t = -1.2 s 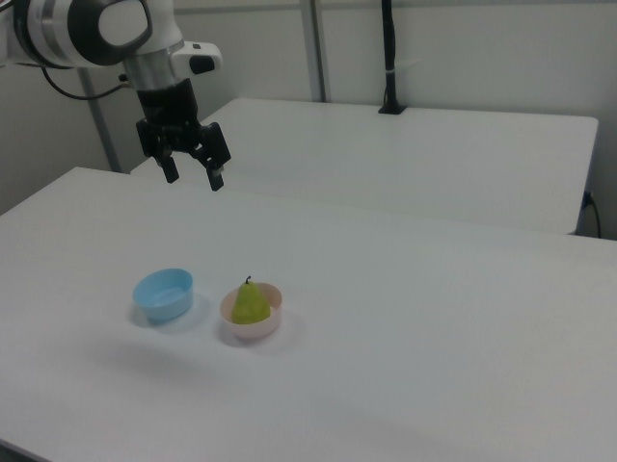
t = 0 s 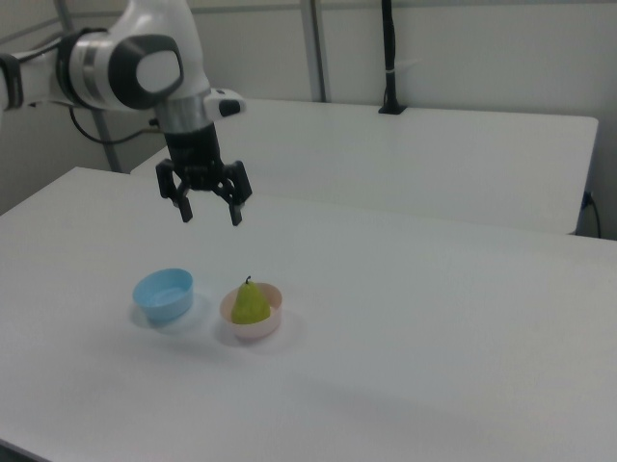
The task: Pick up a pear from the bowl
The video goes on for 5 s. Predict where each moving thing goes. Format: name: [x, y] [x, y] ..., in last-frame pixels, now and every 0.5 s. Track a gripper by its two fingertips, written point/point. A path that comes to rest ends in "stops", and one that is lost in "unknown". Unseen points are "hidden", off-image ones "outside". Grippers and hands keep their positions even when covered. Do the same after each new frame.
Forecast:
green pear: [251, 305] [251, 305] [251, 305] [251, 305] [252, 304] [253, 290] [254, 254] [313, 265] [351, 306] [370, 330] [372, 329]
gripper: [237, 221]/[191, 218] [250, 257]/[207, 254] [261, 283]/[222, 281] [268, 300]/[231, 298] [269, 307]/[242, 306] [269, 292]/[242, 291] [267, 250]/[240, 249] [328, 261]/[297, 259] [379, 312]/[349, 309] [392, 323]/[357, 319] [345, 258]/[300, 256]

